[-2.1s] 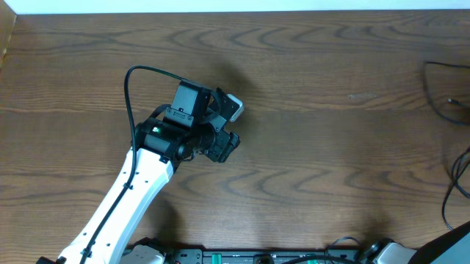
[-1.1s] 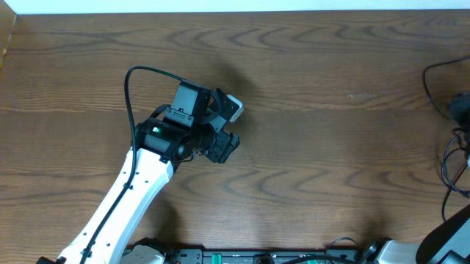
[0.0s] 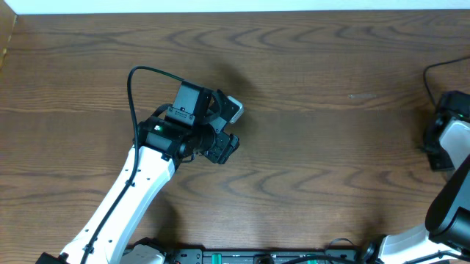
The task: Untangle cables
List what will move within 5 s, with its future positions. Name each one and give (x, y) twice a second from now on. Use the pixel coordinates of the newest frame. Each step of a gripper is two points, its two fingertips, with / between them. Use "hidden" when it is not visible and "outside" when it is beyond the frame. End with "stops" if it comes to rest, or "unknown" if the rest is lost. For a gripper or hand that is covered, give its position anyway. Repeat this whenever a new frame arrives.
black cable: (451, 119) (454, 125) (455, 128) (455, 130) stops
robot's right gripper: (450, 162)/(450, 162) outside outside (420, 95)/(421, 96) (415, 99)/(415, 99) (421, 96)/(421, 96) (440, 114)/(440, 114) outside (439, 102)/(467, 124) (413, 98)/(446, 109) (416, 108)/(450, 120)

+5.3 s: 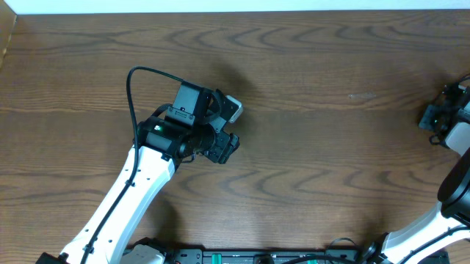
robot's left gripper: (220, 132)/(239, 146) (220, 132)/(239, 146) (219, 135)/(238, 149) (222, 129)/(239, 142) (213, 106)/(233, 121) (156, 130)/(185, 144) (134, 147)/(166, 159) (129, 151)/(161, 161) stops
robot's right gripper: (431, 114)/(440, 117) (435, 108)/(435, 108) outside outside (464, 63)/(464, 63) (462, 72)/outside (413, 109)/(431, 97) (365, 147)/(368, 145) (362, 136)/(364, 135) (355, 141)/(361, 141) (363, 158)/(363, 158)

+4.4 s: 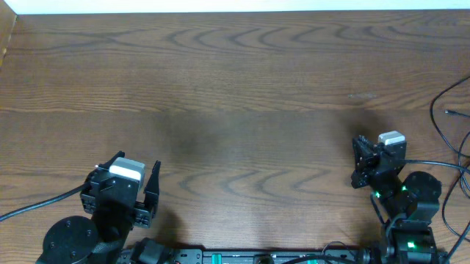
robot's left gripper: (127, 152)/(160, 163) (127, 153)/(160, 163) (127, 153)/(160, 163) (127, 153)/(160, 163) (127, 153)/(160, 163) (127, 153)/(160, 164) (127, 153)/(160, 164) (127, 153)/(160, 164) (125, 152)/(162, 164) (118, 146)/(170, 159) (133, 142)/(180, 144)
robot's right gripper: (353, 139)/(356, 138) (363, 156)/(363, 156) (361, 165)/(361, 165) (345, 160)/(377, 169) (345, 160)/(377, 169) (345, 160)/(378, 169) (353, 150)/(387, 157) (358, 147)/(393, 153) stops

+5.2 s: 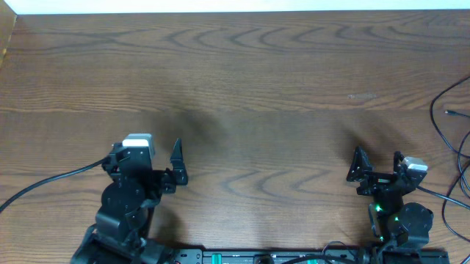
robot's left gripper: (135, 140)/(181, 141) (150, 128)/(192, 130) (128, 132)/(167, 129) (113, 148)/(151, 140) (117, 158)/(154, 147) (118, 158)/(156, 149) stops
robot's right gripper: (358, 147)/(393, 152) (358, 147)/(393, 152) (358, 147)/(393, 152) (358, 147)/(393, 152) (358, 147)/(393, 152) (358, 147)/(393, 152) (358, 147)/(393, 152) (355, 148)/(392, 152) (347, 152)/(388, 149) stops

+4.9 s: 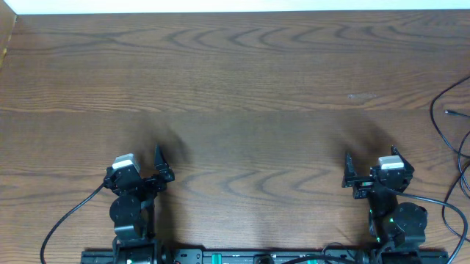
robot's left gripper: (121, 160)/(158, 151) (121, 160)/(158, 151) (143, 154)/(180, 153) (143, 150)/(182, 155) stops

